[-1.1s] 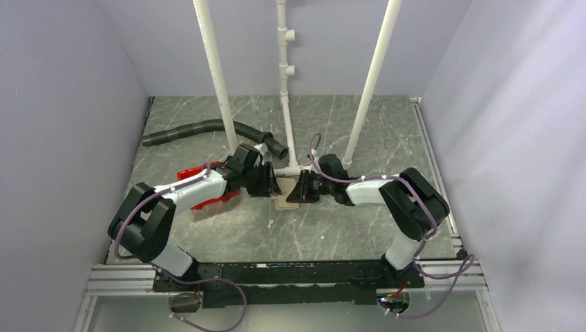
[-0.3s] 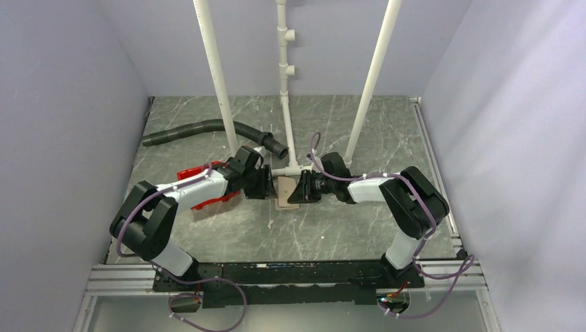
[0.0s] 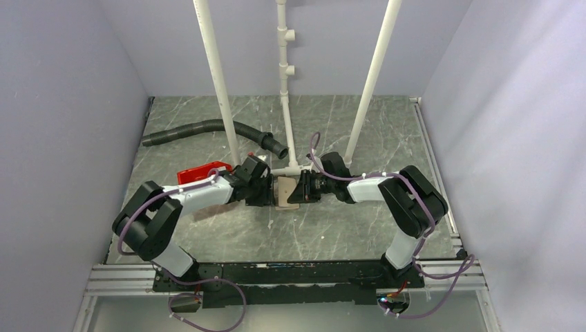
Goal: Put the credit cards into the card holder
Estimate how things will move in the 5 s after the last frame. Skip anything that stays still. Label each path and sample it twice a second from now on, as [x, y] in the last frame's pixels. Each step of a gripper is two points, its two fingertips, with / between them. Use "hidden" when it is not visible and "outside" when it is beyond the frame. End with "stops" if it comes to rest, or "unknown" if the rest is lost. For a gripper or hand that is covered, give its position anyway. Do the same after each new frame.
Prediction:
robot's left gripper: [263, 204]/[274, 203] [256, 194]/[269, 192] [263, 193]/[276, 190] [268, 192]/[278, 190] [273, 190]/[278, 190] [275, 190]/[277, 190] stops

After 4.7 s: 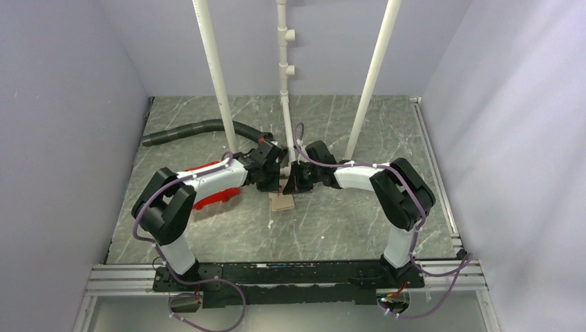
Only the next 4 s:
robot's left gripper: [279, 191]/[279, 191] [279, 191]/[279, 191] [280, 191]/[280, 191] [282, 191]/[282, 191] [281, 193]/[281, 193] [280, 194]/[280, 194] [280, 194]/[280, 194] [275, 194]/[281, 192] [265, 161]/[287, 164]
robot's right gripper: [283, 193]/[284, 193] [283, 193]/[284, 193] [283, 193]/[284, 193] [283, 194]/[284, 194] [283, 194]/[283, 194] [283, 195]/[283, 195] [283, 195]/[283, 195] [283, 194]/[284, 194] [291, 159]/[309, 154]

